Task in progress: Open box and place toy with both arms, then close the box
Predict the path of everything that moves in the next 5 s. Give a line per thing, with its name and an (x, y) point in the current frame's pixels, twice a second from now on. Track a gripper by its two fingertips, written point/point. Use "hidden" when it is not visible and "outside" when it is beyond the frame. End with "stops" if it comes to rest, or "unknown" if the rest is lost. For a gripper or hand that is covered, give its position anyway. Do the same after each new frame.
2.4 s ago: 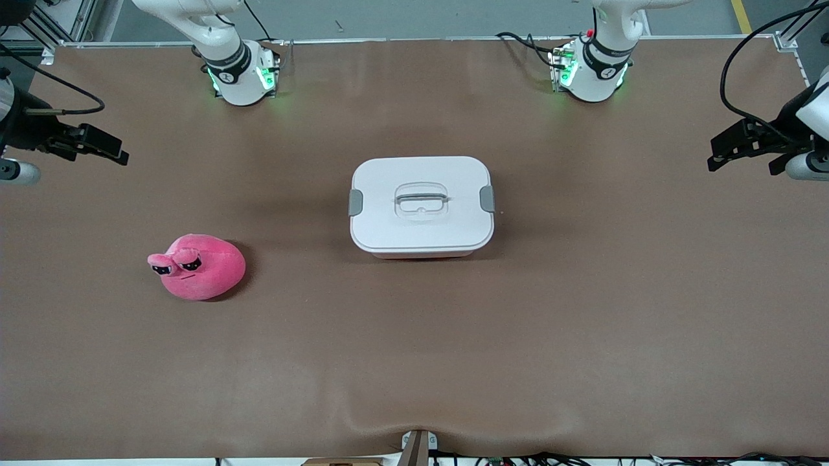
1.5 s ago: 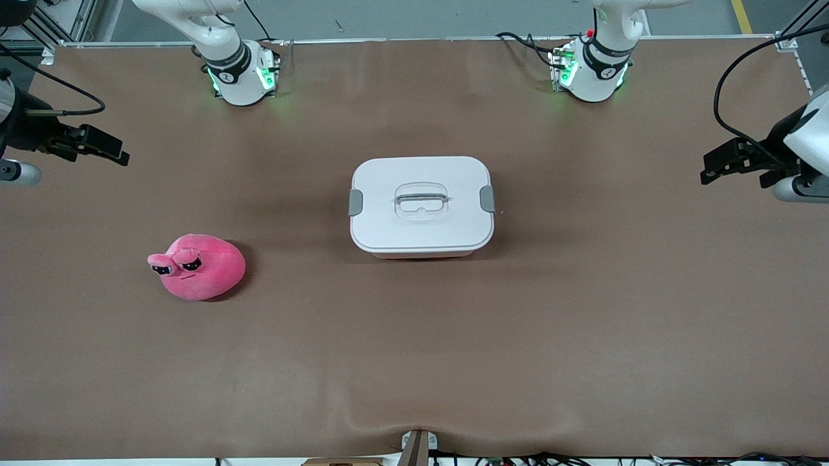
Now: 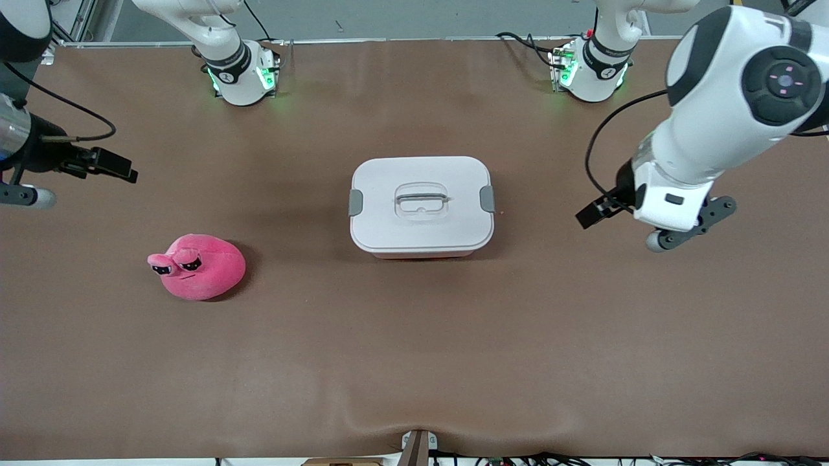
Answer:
robot's left gripper: (585, 223)/(625, 200) (535, 226)/(567, 196) (479, 227)/(499, 190) (441, 222)/(451, 184) (420, 217)/(424, 179) (419, 217)/(419, 181) (419, 215)/(419, 192) (417, 207)/(417, 198) (417, 203)/(417, 201) (413, 195)/(414, 193) (420, 198)/(420, 195)
robot's right gripper: (88, 173)/(134, 177) (103, 199)/(147, 203) (110, 207)/(153, 211) (114, 214)/(156, 218) (113, 215)/(155, 220) (109, 231)/(152, 230) (109, 244)/(151, 232) (136, 264)/(175, 247) (172, 269)/(208, 252) (178, 264)/(213, 247) (178, 256)/(212, 239)

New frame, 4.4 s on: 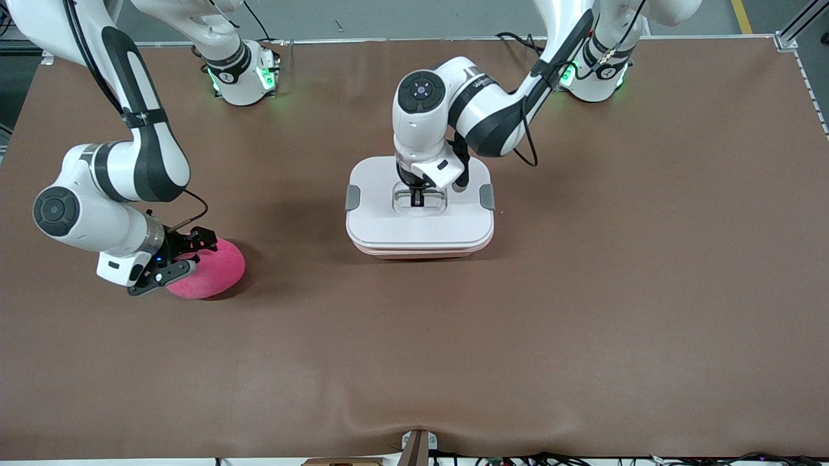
white box lid with handle: (420, 203) (427, 206) (452, 215) (499, 230) (552, 245) (596, 256) (623, 258) (632, 259) stops
pink plush toy: (201, 267) (201, 265) (200, 264) (199, 264) (200, 262) (203, 261) (205, 266) (220, 270) (264, 256) (295, 234) (327, 211)
robot's left gripper: (415, 198)/(415, 196) (417, 195)/(417, 193) (443, 210)/(443, 207) (492, 225)/(491, 222) (548, 242)/(547, 238) (597, 254)/(597, 251) (629, 256)/(629, 253) stops
robot's right gripper: (178, 264)/(213, 248) (179, 257)/(213, 241) (171, 253)/(205, 236) (169, 251)/(204, 234) (177, 249)/(201, 237) (186, 244)/(193, 241) (183, 251)/(189, 248) (200, 255)/(206, 252) (249, 236)/(253, 232) (307, 206)/(311, 201) (343, 173)/(344, 168)

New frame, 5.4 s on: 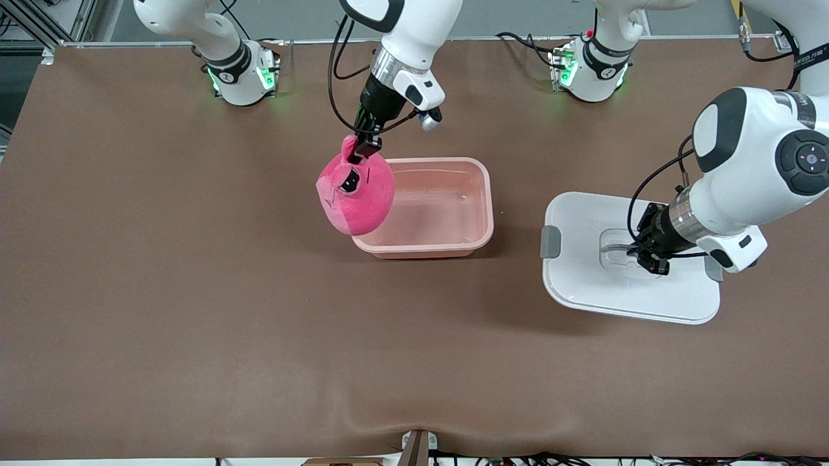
white box lid with handle: (631, 258) (631, 258) (631, 258) (631, 258) (631, 258) (629, 257) (614, 254) (590, 248) (553, 239) (518, 232) (484, 226)
pink plush toy: (355, 192) (356, 192) (359, 192) (370, 196) (412, 206) (431, 210) stops
robot's left gripper: (631, 255)/(631, 252) (631, 255)/(631, 252) (631, 255)/(631, 252) (631, 255)/(631, 251) (630, 255)/(630, 251) (630, 255)/(630, 251) (614, 251)/(614, 248) (590, 246)/(590, 243) (552, 236)/(552, 233) (512, 228)/(512, 225) (482, 223)/(481, 220)
robot's right gripper: (352, 162)/(351, 157) (358, 166)/(357, 161) (365, 167)/(364, 162) (381, 171)/(378, 162) (401, 161)/(395, 134) (349, 188)/(358, 155) (246, 237)/(277, 202) (144, 246)/(191, 221) (96, 209)/(145, 191) (81, 191)/(128, 177) (87, 185)/(135, 179)

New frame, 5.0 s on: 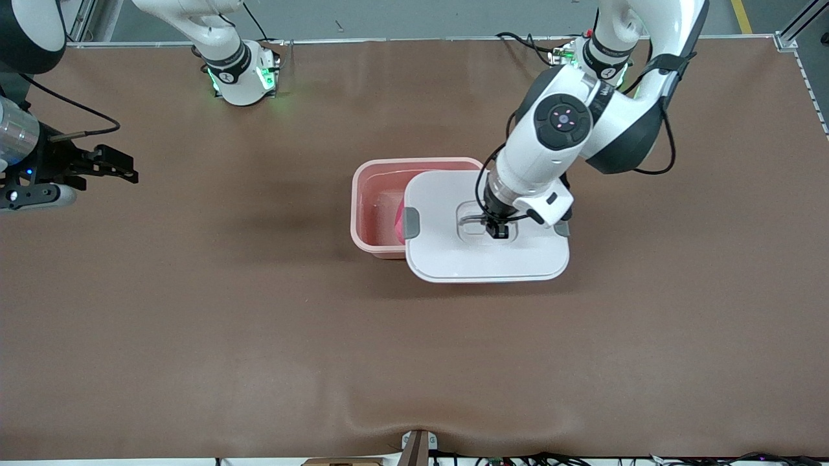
white box lid with handle: (487, 227) (458, 224) (439, 216) (430, 212) (423, 208) stops
robot's left gripper: (485, 224)/(484, 221) (454, 220)/(454, 217) (435, 212)/(435, 209) (424, 209)/(424, 207) (419, 204)/(418, 202) stops
robot's right gripper: (87, 186)/(135, 179) (76, 181)/(127, 178) (73, 170)/(123, 168) (70, 165)/(119, 166) (72, 165)/(121, 166) (72, 175)/(122, 177) (68, 174)/(118, 176) (62, 168)/(113, 169) stops

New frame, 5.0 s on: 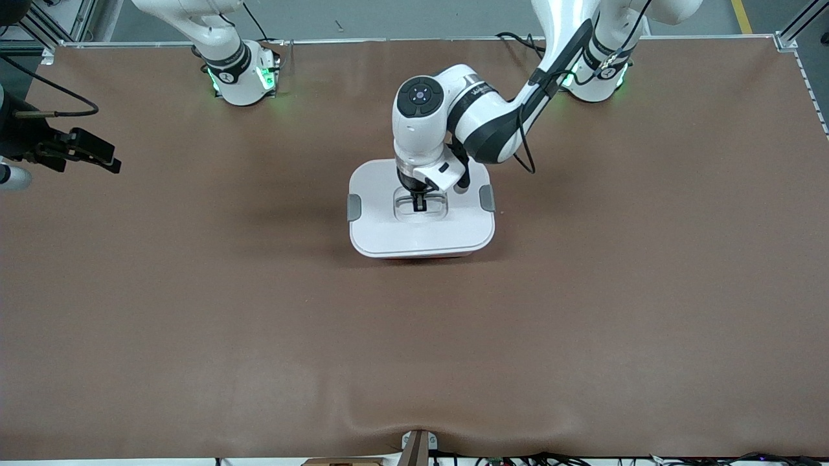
robot's left gripper: (416, 204)/(416, 201) (419, 203)/(419, 200) (419, 203)/(419, 200) (417, 202)/(417, 199) (417, 202)/(416, 200) (417, 202)/(416, 200) (418, 210)/(415, 186) (442, 227)/(443, 189) (486, 246)/(491, 207) (517, 255)/(529, 215) (567, 256)/(586, 217)

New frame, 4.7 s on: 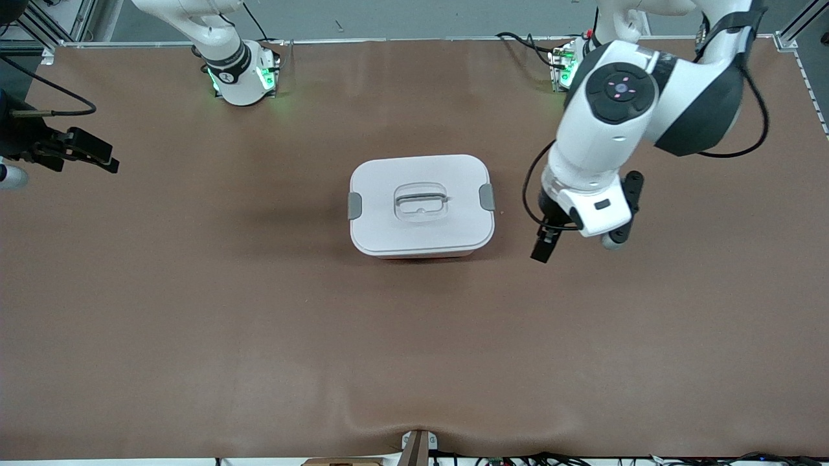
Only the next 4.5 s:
robot's left gripper: (537, 256)/(551, 216) (580, 252)/(602, 214) (632, 245)/(667, 214) (673, 226)/(720, 207) (697, 185)/(745, 170) (711, 157)/(763, 148) (710, 157)/(764, 152) stops

